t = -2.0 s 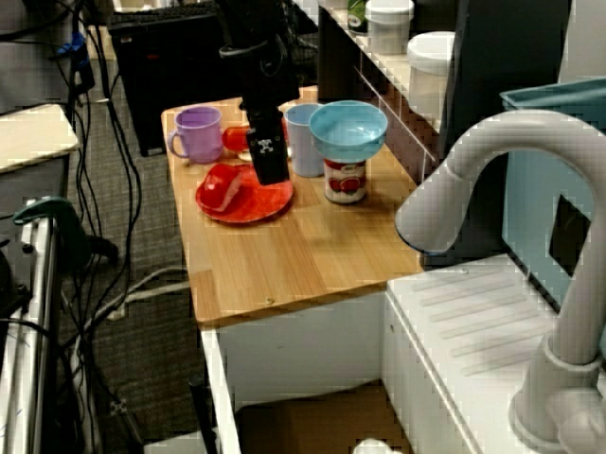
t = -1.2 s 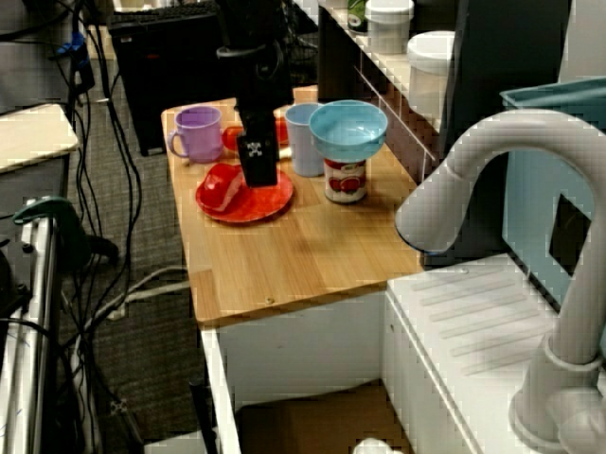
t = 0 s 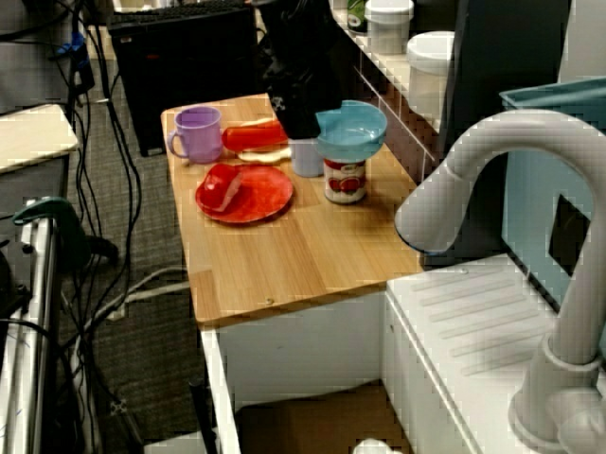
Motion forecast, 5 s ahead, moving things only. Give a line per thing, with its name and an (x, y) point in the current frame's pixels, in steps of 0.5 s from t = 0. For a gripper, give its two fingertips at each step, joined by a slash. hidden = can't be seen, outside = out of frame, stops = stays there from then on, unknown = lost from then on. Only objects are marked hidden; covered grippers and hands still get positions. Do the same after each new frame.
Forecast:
light blue bowl: (347, 131) (347, 131) (348, 131) (347, 130) (341, 128) (332, 126) (322, 126) (315, 120) (319, 143) (323, 165) (328, 188)
black robot gripper: (305, 138)/(328, 109) (307, 140)/(331, 112) (308, 154)/(330, 124) (312, 164)/(330, 138) (317, 158)/(326, 142) (318, 153)/(324, 138) (306, 148)/(312, 132) (295, 143)/(302, 128) (299, 168)/(306, 151) (302, 193)/(310, 175) (306, 219)/(314, 199)

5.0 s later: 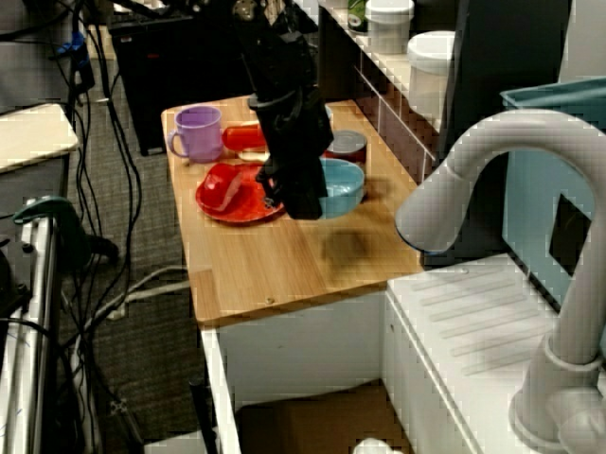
light blue bowl: (328, 188) (344, 196) (343, 205) (341, 214) (339, 218) (336, 222) stops
black robot gripper: (306, 219)/(314, 199) (324, 227)/(331, 207) (323, 236)/(331, 216) (323, 244)/(331, 225) (316, 249)/(329, 225) (307, 253)/(327, 222) (296, 222)/(317, 194) (280, 189)/(299, 163) (264, 184)/(276, 158) (266, 175)/(252, 150) (267, 178)/(242, 155)

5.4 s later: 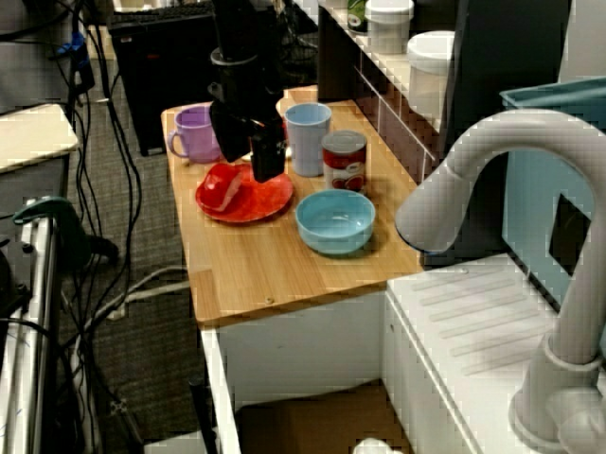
black robot gripper: (268, 180)/(234, 159) (254, 179)/(217, 161) (227, 180)/(190, 165) (224, 178)/(184, 164) (221, 176)/(177, 164) (216, 175)/(168, 167) (215, 173)/(165, 168) (222, 176)/(171, 174) (230, 184)/(179, 182) (240, 188)/(189, 187) (244, 189)/(196, 188)

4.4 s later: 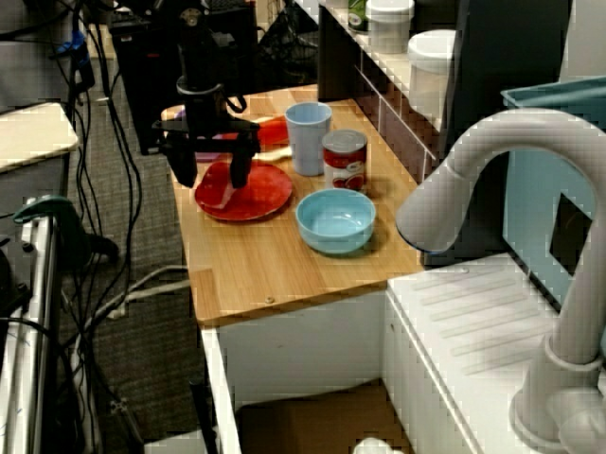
red and white toy sushi: (217, 185) (219, 186) (226, 181) (233, 176) (242, 170) (258, 164) (295, 164) (332, 164) (332, 181) (325, 197) (336, 210)
black robot gripper: (239, 187)/(187, 185) (243, 190)/(194, 189) (248, 186)/(204, 183) (253, 183)/(214, 177) (260, 178)/(223, 168) (274, 173)/(238, 161) (312, 172)/(276, 160) (349, 170)/(313, 159) (351, 189)/(316, 176) (343, 206)/(309, 190) (335, 225)/(300, 205)

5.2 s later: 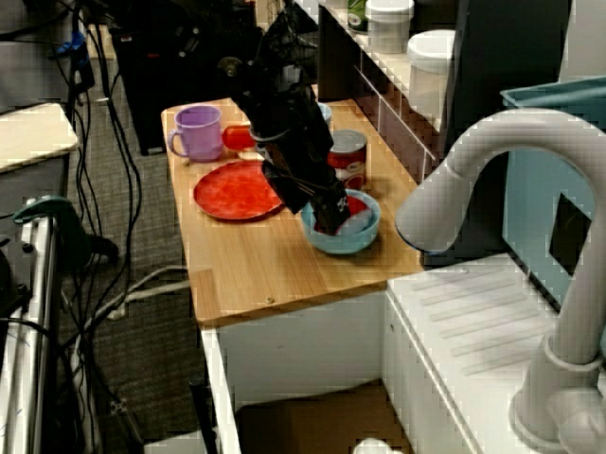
black robot gripper: (332, 233)/(295, 211) (326, 231)/(288, 211) (317, 203)/(278, 187) (310, 175)/(276, 162) (314, 172)/(284, 156) (323, 173)/(294, 156) (336, 175)/(305, 158) (343, 177)/(311, 159) (345, 178)/(312, 160) (339, 174)/(308, 157) (335, 170)/(304, 153)

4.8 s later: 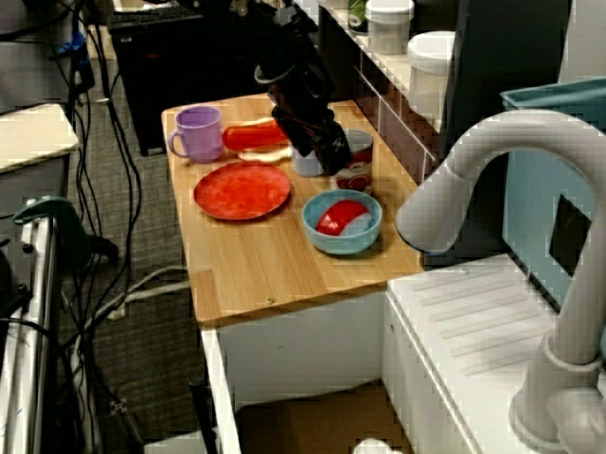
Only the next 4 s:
red and white tomato can: (351, 165) (351, 165) (353, 163) (355, 161) (356, 159) (357, 157) (358, 155) stops
black robot gripper: (335, 174)/(304, 156) (335, 165)/(305, 147) (343, 162)/(311, 147) (353, 160)/(319, 147) (355, 159)/(321, 146) (355, 162)/(321, 148) (354, 173)/(318, 158) (345, 170)/(322, 160) (339, 167)/(325, 161)

